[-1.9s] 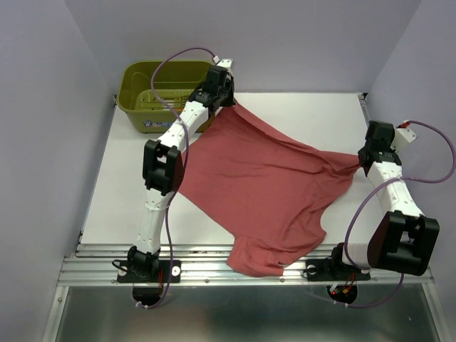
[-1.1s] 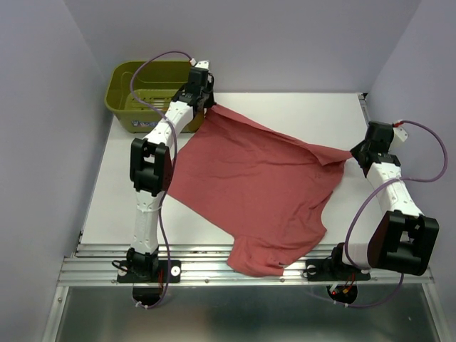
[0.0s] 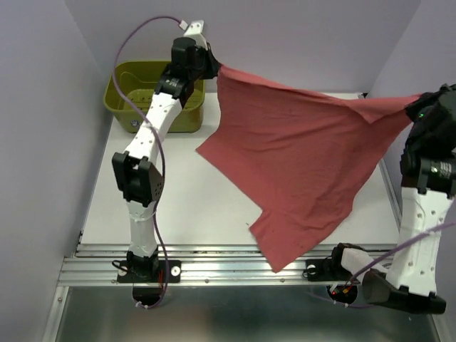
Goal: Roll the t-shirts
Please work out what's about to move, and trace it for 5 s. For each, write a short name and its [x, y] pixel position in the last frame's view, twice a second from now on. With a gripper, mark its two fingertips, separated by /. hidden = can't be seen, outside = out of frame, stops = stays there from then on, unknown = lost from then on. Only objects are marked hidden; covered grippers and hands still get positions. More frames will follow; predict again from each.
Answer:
red t-shirt: [298, 154] [292, 87] [276, 134] [275, 163] [281, 177] [278, 170] [275, 166] [271, 172] [267, 177] [265, 179] [264, 181]
robot's left gripper: [218, 65]/[218, 65] outside [116, 1]/[116, 1] [209, 48]/[209, 48] [239, 95]/[239, 95] [231, 85]/[231, 85] [228, 81]/[228, 81] [228, 90]/[228, 90] [223, 97]/[223, 97] [222, 96]/[222, 96] [220, 93]/[236, 94]
robot's right gripper: [432, 92]/[432, 92] outside outside [446, 136]/[446, 136] [402, 145]/[402, 145] [390, 135]/[390, 135] [387, 133]/[387, 133] [372, 156]/[372, 156] [361, 170]/[361, 170] [350, 183]/[350, 183] [344, 177]/[357, 190]

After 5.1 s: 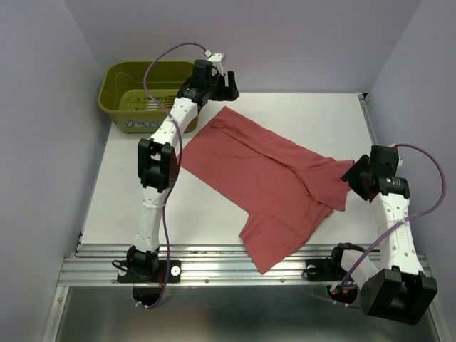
red t-shirt: [264, 181] [265, 181] [268, 180] [276, 177] [276, 177] [276, 177] [276, 177] [275, 177] [276, 175] [280, 171] [283, 168]
robot's left gripper: [224, 94]/[239, 95] [244, 114]/[257, 116] [239, 124]/[253, 126] [240, 124]/[254, 126] [242, 124]/[257, 127] [234, 131]/[249, 132] [226, 127]/[241, 127] [225, 126]/[240, 126] [225, 126]/[239, 126] [222, 124]/[237, 124] [223, 122]/[238, 122]
robot's right gripper: [345, 178]/[356, 189] [341, 176]/[347, 183] [345, 172]/[351, 178] [355, 155]/[364, 164] [336, 189]/[345, 198] [336, 197]/[341, 203] [340, 200]/[340, 200] [341, 199]/[349, 207] [347, 174]/[352, 179] [351, 166]/[356, 170] [349, 154]/[356, 161]

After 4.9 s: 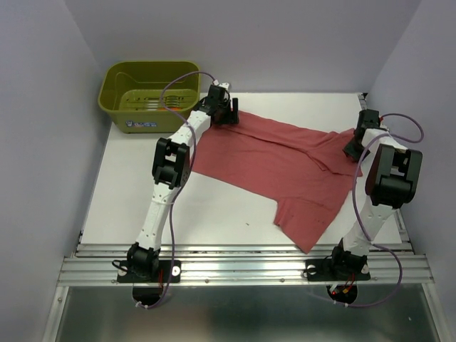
robot's right gripper: [350, 156]/[356, 161] [338, 162]/[347, 172] [334, 165]/[338, 170] [336, 168]/[336, 168] [337, 166]/[337, 166] [342, 176]/[347, 183] [350, 184]/[352, 186] [349, 182]/[352, 185] [347, 176]/[351, 180] [346, 176]/[346, 176] [350, 171]/[350, 171]

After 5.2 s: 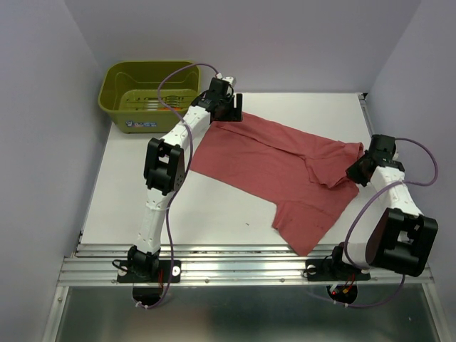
red t-shirt: [282, 172] [282, 172] [283, 172] [283, 172] [283, 172] [283, 172] [284, 172] [291, 166] [298, 160] stops
robot's left gripper: [227, 119]/[242, 119] [227, 119]/[242, 120] [226, 120]/[242, 120] [226, 120]/[242, 120] [227, 120]/[242, 120] [227, 120]/[242, 120] [227, 122]/[243, 123] [227, 129]/[242, 130] [228, 128]/[243, 129] [217, 135]/[235, 136] [200, 174]/[215, 172]
robot's right gripper: [349, 177]/[349, 177] [344, 185]/[344, 185] [341, 187]/[341, 187] [338, 194]/[338, 194] [329, 186]/[334, 189] [313, 174]/[320, 177] [338, 170]/[343, 174] [344, 160]/[349, 164] [346, 150]/[353, 155] [335, 165]/[351, 180] [325, 181]/[340, 196]

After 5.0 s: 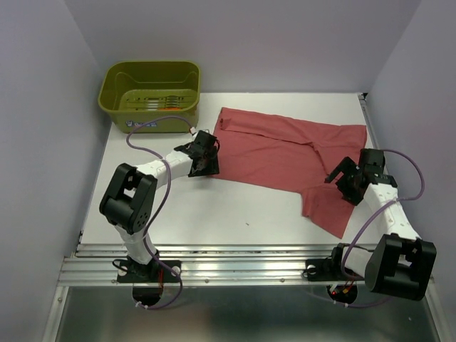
red t-shirt: [298, 160] [298, 160] [298, 160] [298, 161] [297, 161] [298, 156] [297, 150] [291, 153] [286, 158] [284, 158] [284, 154]
robot's left gripper: [200, 174]/[215, 172] [211, 171]/[211, 171] [210, 168]/[210, 168] [209, 167]/[209, 167] [208, 167]/[208, 167] [210, 162]/[210, 162] [213, 149]/[213, 149] [209, 157]/[209, 157] [203, 179]/[203, 179] [204, 171]/[204, 171] [206, 160]/[206, 160]
robot's right gripper: [325, 181]/[340, 196] [325, 183]/[341, 199] [328, 201]/[341, 218] [325, 221]/[334, 234] [330, 227]/[330, 227] [340, 199]/[340, 199] [346, 174]/[346, 174] [347, 170]/[347, 170] [347, 190]/[347, 190] [352, 179]/[352, 179] [351, 158]/[351, 158]

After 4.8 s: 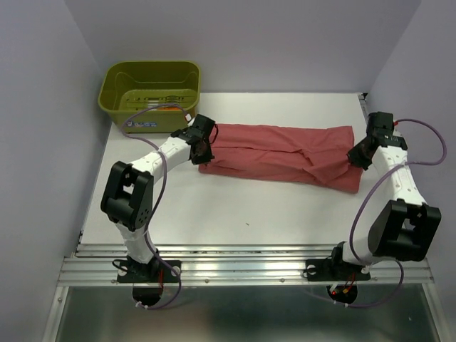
robot's left gripper: [206, 162]/[206, 162] [206, 157]/[206, 157] [202, 160]/[210, 158] [198, 157]/[212, 155] [194, 157]/[209, 154] [193, 161]/[208, 159] [193, 161]/[208, 159] [194, 162]/[209, 160] [198, 164]/[212, 163] stops
robot's right gripper: [353, 162]/[353, 162] [349, 154]/[349, 154] [340, 142]/[348, 149] [333, 151]/[342, 159] [327, 157]/[331, 161] [329, 158]/[329, 158] [320, 146]/[320, 146] [305, 133]/[312, 140] [314, 133]/[326, 145] [304, 145]/[317, 157] [285, 124]/[298, 134]

